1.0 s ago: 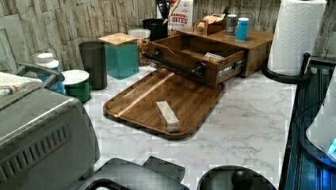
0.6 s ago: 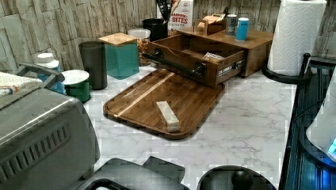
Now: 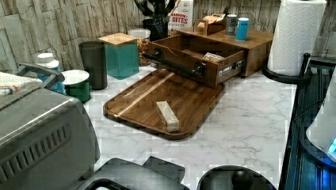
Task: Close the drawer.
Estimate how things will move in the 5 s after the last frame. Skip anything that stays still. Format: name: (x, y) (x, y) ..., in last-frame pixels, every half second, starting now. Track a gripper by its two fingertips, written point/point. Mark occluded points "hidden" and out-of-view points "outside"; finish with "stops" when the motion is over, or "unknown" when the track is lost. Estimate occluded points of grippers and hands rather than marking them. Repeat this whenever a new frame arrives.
wooden drawer with black handle: (196, 59) (196, 59) (196, 59) (196, 59) (196, 59) (196, 59) (200, 57) (208, 54) (216, 51) (223, 49) (223, 49)
black robot gripper: (159, 38)/(162, 38) (155, 55)/(159, 55) (153, 62)/(156, 62) (154, 70)/(158, 70) (156, 78)/(160, 78) (156, 73)/(159, 73) (164, 64)/(167, 64) (174, 60)/(177, 60) (185, 56)/(188, 56) (193, 53)/(196, 53) (193, 54)/(196, 54)

